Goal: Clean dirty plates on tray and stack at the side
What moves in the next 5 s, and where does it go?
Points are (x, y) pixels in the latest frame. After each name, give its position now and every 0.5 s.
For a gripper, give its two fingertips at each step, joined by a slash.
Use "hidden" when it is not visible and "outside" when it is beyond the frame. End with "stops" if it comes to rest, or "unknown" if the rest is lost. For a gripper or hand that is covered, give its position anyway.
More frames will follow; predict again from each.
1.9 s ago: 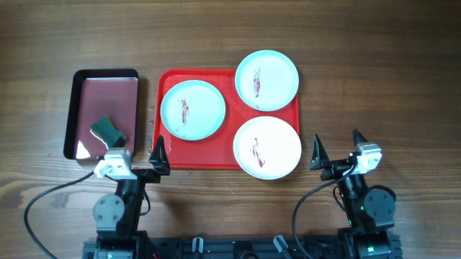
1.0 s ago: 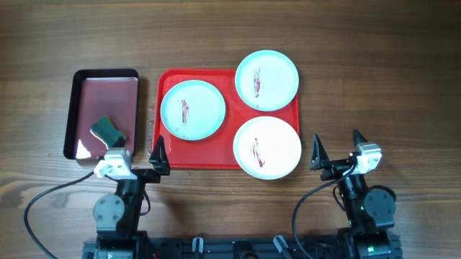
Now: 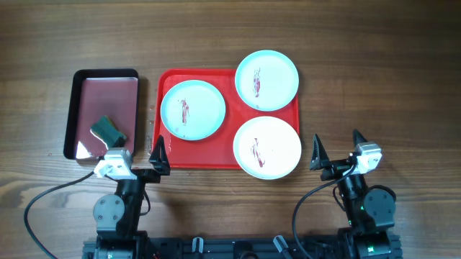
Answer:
robot's left gripper: (123, 138)/(160, 136) (123, 138)/(160, 136) (116, 135)/(154, 133) (114, 105)/(155, 103) (122, 113)/(162, 106) (125, 106)/(163, 97) (120, 107)/(158, 95) (116, 114)/(150, 94) (95, 138)/(122, 111) (96, 141)/(121, 118) (112, 135)/(114, 133)
robot's right gripper: (316, 135)/(354, 131) (316, 135)/(354, 131) (316, 133)/(355, 125) (311, 112)/(352, 99) (271, 71)/(299, 62) (224, 88)/(252, 84) (216, 108)/(226, 107) (222, 105)/(224, 105) stops

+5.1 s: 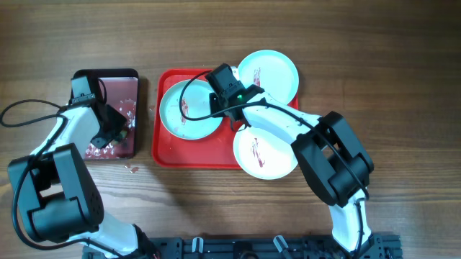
green sponge: (113, 135) (107, 131) (105, 132) (108, 140) (109, 143) (109, 142) (107, 142) (107, 140) (110, 136) stops
robot's left gripper: (113, 134)/(113, 134) (102, 128)/(102, 128) (105, 128)/(105, 128) (96, 142)/(112, 128) (89, 143)/(105, 129) (96, 134)/(97, 134) (97, 150)/(120, 127) (108, 146)/(117, 137) (105, 136)/(110, 131) (96, 142)/(113, 121) (98, 138)/(110, 124)

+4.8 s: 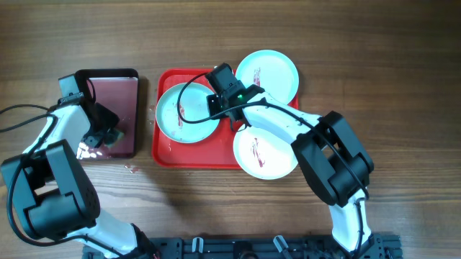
green sponge: (112, 136) (112, 135) (112, 135) (105, 123) (106, 117) (141, 113) (167, 115) (176, 121) (184, 128) (199, 128) (187, 135)
light blue plate: (188, 112) (188, 112) (188, 112) (190, 116) (190, 117) (189, 118) (189, 120) (190, 123) (191, 125) (189, 128) (186, 137)
robot's left gripper: (100, 140)/(111, 126) (99, 136)/(108, 126) (106, 134)/(106, 134) (93, 109)/(93, 109) (104, 106)/(104, 106) (121, 102)/(121, 102) (176, 119)/(176, 119) (193, 125)/(193, 125) (179, 120)/(179, 120) (204, 129)/(204, 129) (173, 125)/(173, 125)
robot's right gripper: (217, 106)/(218, 106) (217, 106)/(218, 106) (217, 106)/(218, 106) (220, 107)/(220, 107) (219, 109)/(219, 109) (216, 108)/(217, 108) (217, 109)/(217, 109) (219, 109)/(219, 109) (219, 116)/(219, 116) (215, 122)/(215, 122) (210, 125)/(211, 125)

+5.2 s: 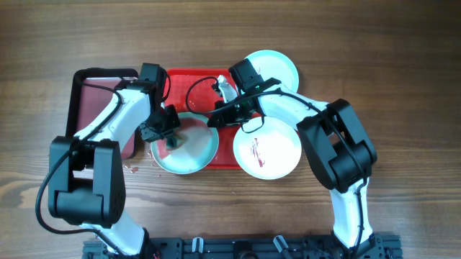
green sponge: (173, 141) (186, 115) (169, 89) (167, 90) (169, 95) (169, 95) (170, 95) (170, 96) (172, 96) (173, 96) (178, 97)
light blue plate: (184, 142) (188, 123) (199, 123) (209, 112) (215, 97) (225, 89) (239, 85) (254, 82) (327, 105) (342, 113) (343, 114)
robot's left gripper: (171, 136)/(171, 136) (185, 107)/(185, 107) (167, 82)/(167, 82) (164, 85)/(164, 84) (165, 87)/(165, 87) (167, 87)/(167, 87) (167, 87)/(167, 87) (167, 88)/(167, 88) (168, 88)/(168, 88) (171, 88)/(171, 88) (177, 89)/(177, 89)
robot's right gripper: (210, 125)/(210, 125) (218, 120)/(218, 120) (229, 117)/(229, 117) (243, 91)/(243, 91) (250, 88)/(250, 88) (236, 71)/(237, 71) (239, 64)/(240, 64) (236, 97)/(236, 97) (384, 105)/(384, 106) (356, 120)/(367, 130) (297, 137)/(311, 139)

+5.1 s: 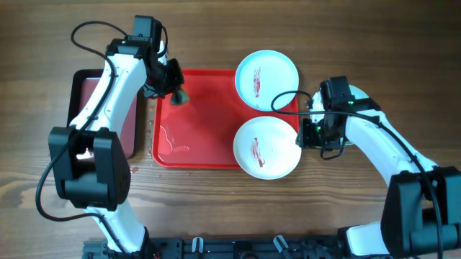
green sponge: (179, 97) (179, 97) (179, 97) (180, 100) (182, 111) (182, 126) (191, 137) (210, 129) (221, 127) (197, 142) (195, 136)
white plate: (267, 147) (267, 147) (224, 143) (204, 133) (203, 129) (202, 130) (203, 129) (207, 121) (202, 127) (195, 134) (193, 134)
robot's left gripper: (177, 89)/(177, 89) (177, 89)/(177, 89) (177, 89)/(177, 89) (177, 89)/(177, 89) (182, 100)/(182, 100) (185, 120)/(185, 120) (188, 138)/(188, 138) (210, 120)/(211, 120) (221, 117)/(221, 117) (199, 136)/(199, 136) (202, 135)/(202, 135)
robot's right gripper: (298, 143)/(309, 144) (299, 147)/(299, 147) (249, 133)/(250, 133) (226, 130)/(238, 130) (231, 131)/(231, 131) (233, 128)/(233, 128) (233, 128)/(233, 128) (238, 124)/(238, 124) (234, 126)/(235, 126) (227, 127)/(228, 127) (224, 127)/(224, 127)

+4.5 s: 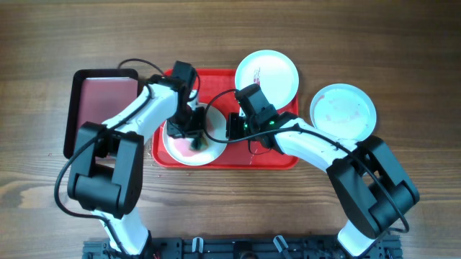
green sponge: (197, 142) (195, 136) (193, 131) (189, 135) (213, 122) (203, 113) (182, 90) (188, 107) stops
white plate: (195, 134) (193, 134) (191, 134) (190, 133) (191, 133) (205, 130) (243, 117) (237, 98) (249, 88) (243, 103) (284, 106)
robot's left gripper: (199, 136)/(199, 136) (202, 135)/(202, 135) (205, 121)/(205, 121) (191, 143)/(191, 143) (184, 119)/(184, 119) (200, 81)/(200, 81) (180, 82)/(180, 82) (187, 100)/(187, 99) stops
robot's right gripper: (227, 127)/(228, 127) (224, 127)/(224, 127) (223, 127)/(223, 127) (222, 128)/(222, 128) (221, 128)/(221, 129) (226, 138)/(226, 138) (278, 111)/(278, 111) (267, 95)/(268, 95) (272, 87)/(273, 87) (267, 98)/(267, 98) (315, 93)/(316, 93)

